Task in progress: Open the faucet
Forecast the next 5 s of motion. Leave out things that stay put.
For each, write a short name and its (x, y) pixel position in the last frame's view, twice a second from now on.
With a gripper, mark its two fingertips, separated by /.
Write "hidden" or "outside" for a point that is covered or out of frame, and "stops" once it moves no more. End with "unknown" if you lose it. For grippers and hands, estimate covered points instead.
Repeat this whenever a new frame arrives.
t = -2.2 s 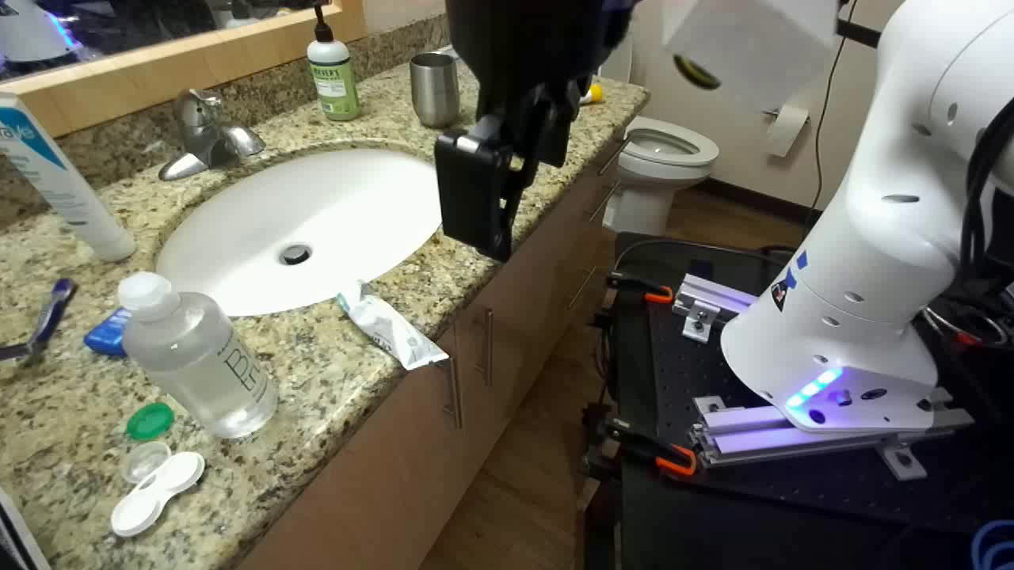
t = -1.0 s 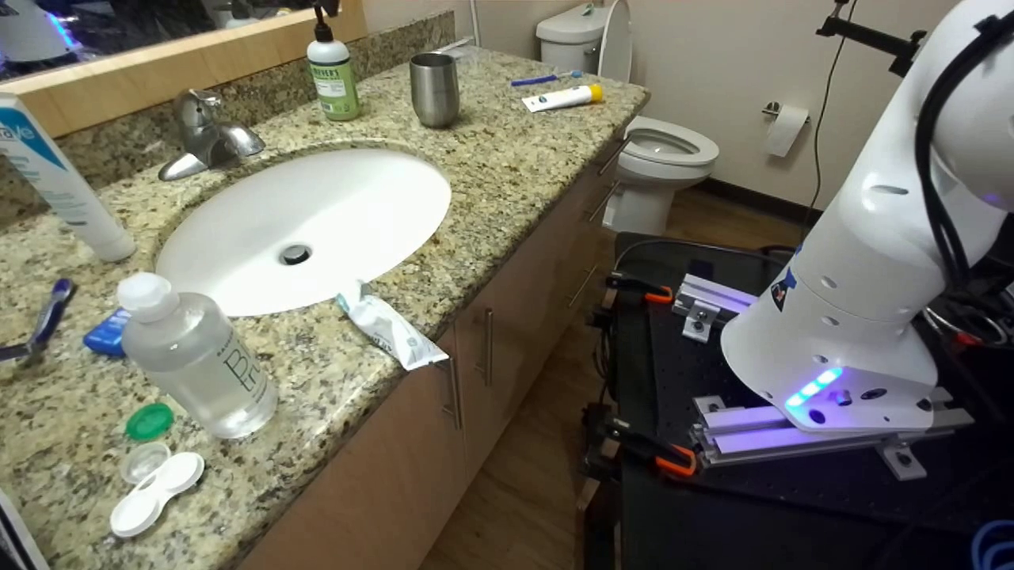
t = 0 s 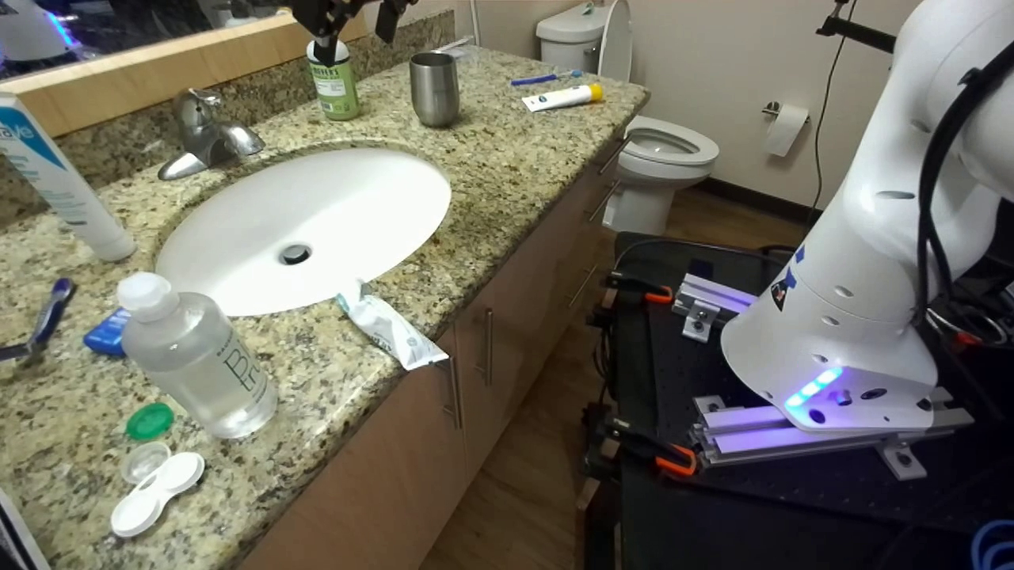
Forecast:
gripper: (378, 35)/(325, 59) (313, 34)/(253, 56) (374, 38)/(325, 59) (398, 48)/(359, 71) (416, 40)/(378, 62) (497, 30)/(476, 58) (517, 32)/(499, 58) (435, 47)/(427, 89) (426, 48)/(417, 87) (298, 90)/(293, 139) (247, 83)/(222, 123)

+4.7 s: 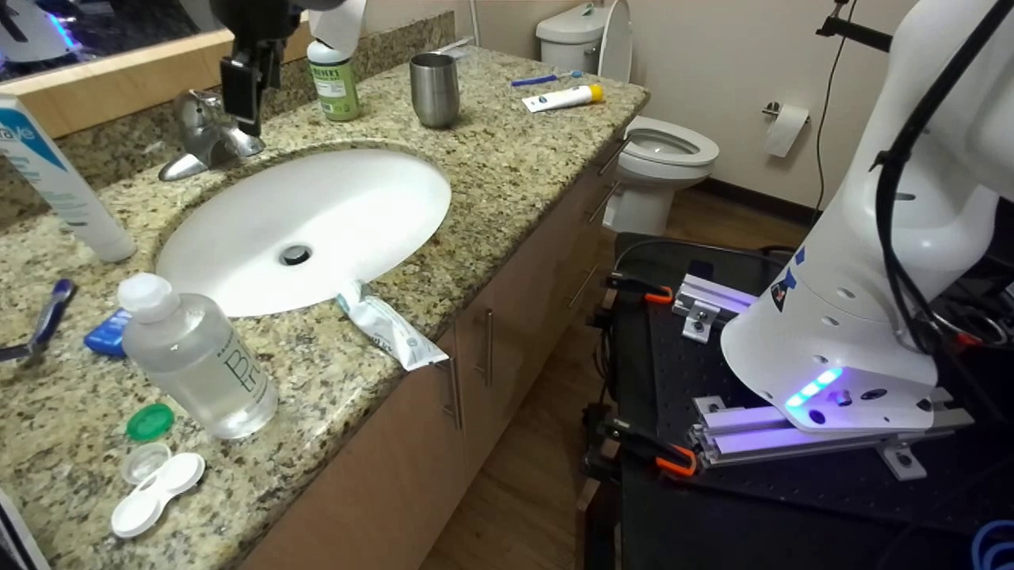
gripper: (267, 84)/(251, 130) (246, 84)/(220, 124) (227, 82)/(178, 105) (234, 86)/(184, 106) (242, 75)/(192, 95) (227, 102)/(199, 112) (222, 111)/(221, 112) (140, 21)/(139, 22) (190, 39)/(164, 46) (274, 65)/(231, 75) (248, 80)/(197, 94)

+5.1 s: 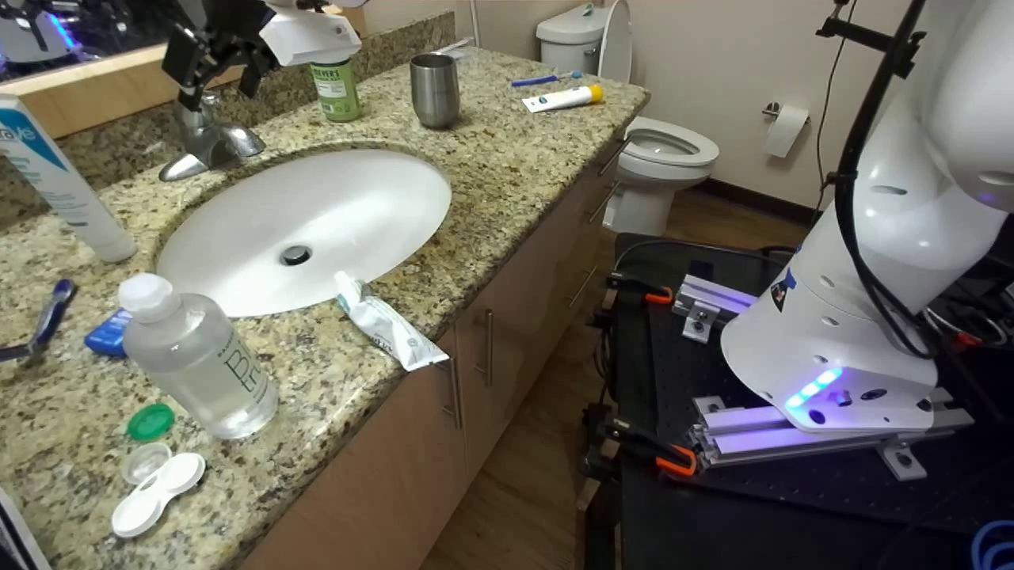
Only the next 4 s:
gripper: (243, 91)/(192, 104) (240, 88)/(189, 101) (221, 86)/(193, 93) (210, 85)/(201, 86) (191, 68)/(171, 68) (264, 79)/(214, 81) (273, 82)/(215, 86) (260, 99)/(206, 108) (242, 106)/(202, 114)

